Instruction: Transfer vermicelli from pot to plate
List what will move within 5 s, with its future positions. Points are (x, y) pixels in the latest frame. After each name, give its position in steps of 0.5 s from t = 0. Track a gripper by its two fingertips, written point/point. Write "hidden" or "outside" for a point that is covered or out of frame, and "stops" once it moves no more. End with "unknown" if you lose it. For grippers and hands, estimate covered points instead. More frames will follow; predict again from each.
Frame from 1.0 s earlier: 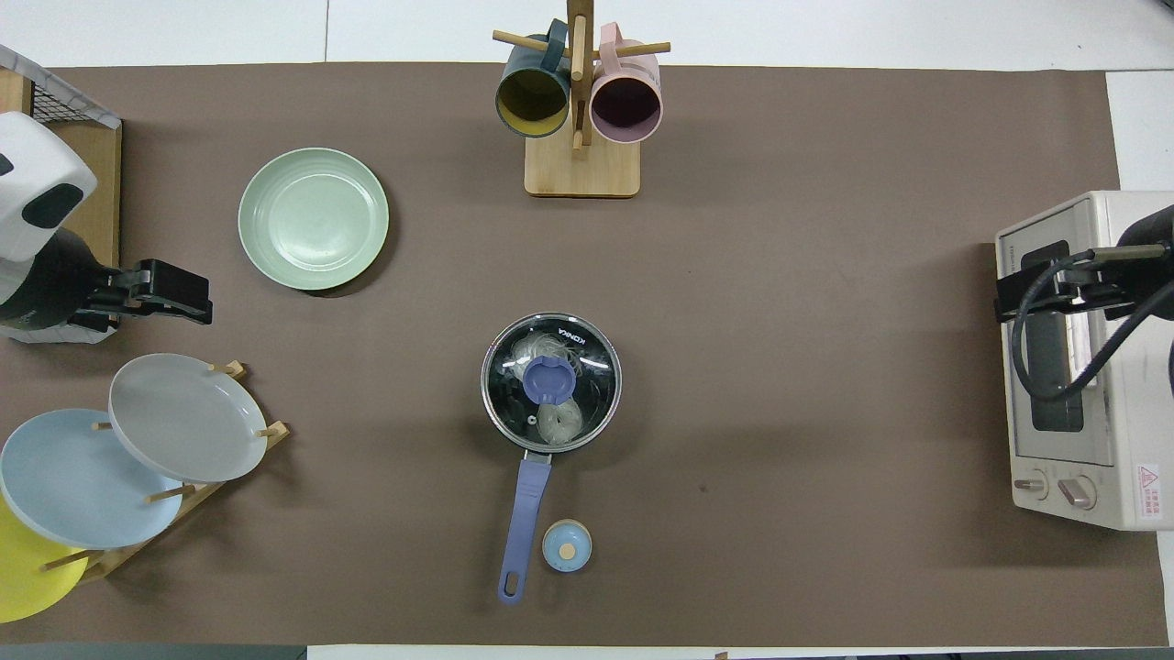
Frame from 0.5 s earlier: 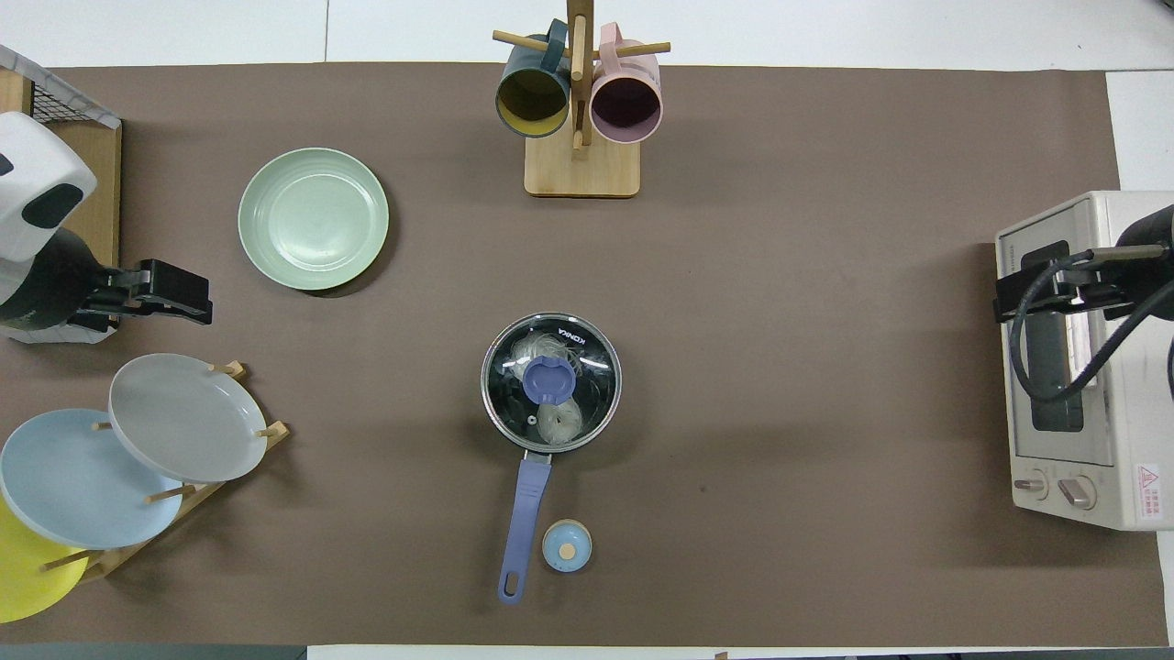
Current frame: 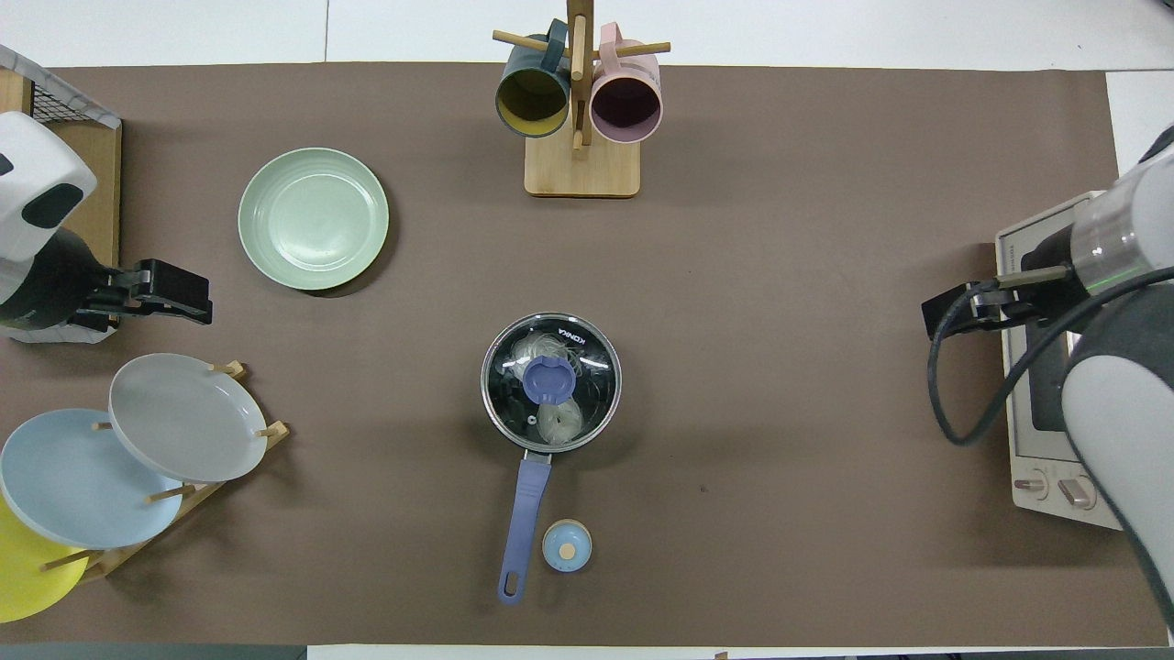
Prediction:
glass lid with blue knob: (550, 381) (550, 381) (550, 381) hidden hidden hidden hidden (660, 292) (783, 267) (843, 287) (838, 319)
robot's left gripper: (199, 310)/(101, 318) (199, 310)/(101, 318) (199, 310)/(101, 318) (197, 309)/(99, 318) (196, 309)/(97, 318) (195, 309)/(97, 318) (195, 309)/(97, 318) (196, 299)/(98, 308) (400, 315)/(311, 321) (566, 358)/(496, 358) (582, 368)/(515, 366)
robot's right gripper: (1034, 316)/(935, 328) (823, 325)/(727, 331) (619, 347)/(534, 347) (590, 362)/(512, 360) (576, 392)/(504, 394) (574, 392)/(516, 393) (573, 390)/(523, 391) (668, 309)/(614, 316) (839, 249)/(789, 264) (886, 279)/(841, 294) (871, 314)/(829, 330)

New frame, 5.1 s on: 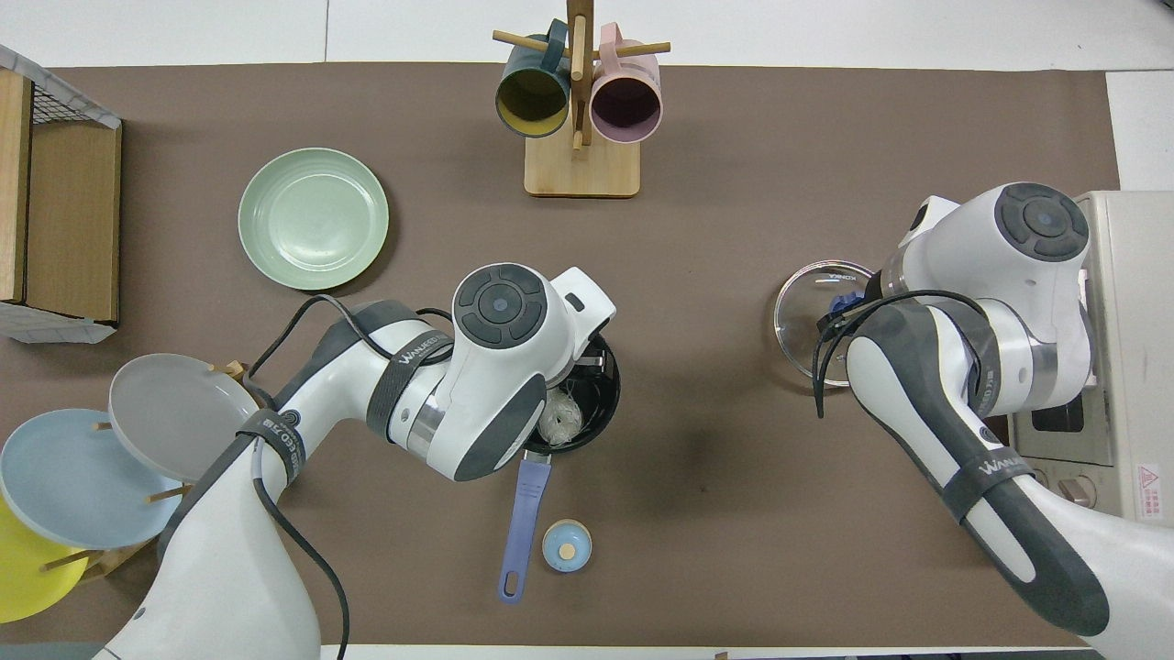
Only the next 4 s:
white vermicelli bundle: (548, 387) (548, 387) (534, 390) (374, 301) (279, 229) (306, 222) stops
robot's left gripper: (585, 370)/(518, 367) (574, 370)/(528, 367) (526, 350)/(518, 350) (309, 242)/(300, 244) (257, 190)/(250, 192) (291, 196)/(285, 197) (296, 187)/(252, 193) (200, 225)/(108, 239) (204, 304)/(109, 316)
robot's right gripper: (871, 317)/(829, 332) (867, 327)/(826, 342) (889, 313)/(827, 336) (997, 285)/(917, 306) (1110, 314)/(1016, 332) (1123, 323)/(1029, 338) (1123, 323)/(1028, 337) (1131, 325)/(1035, 336) (1132, 325)/(1036, 336)

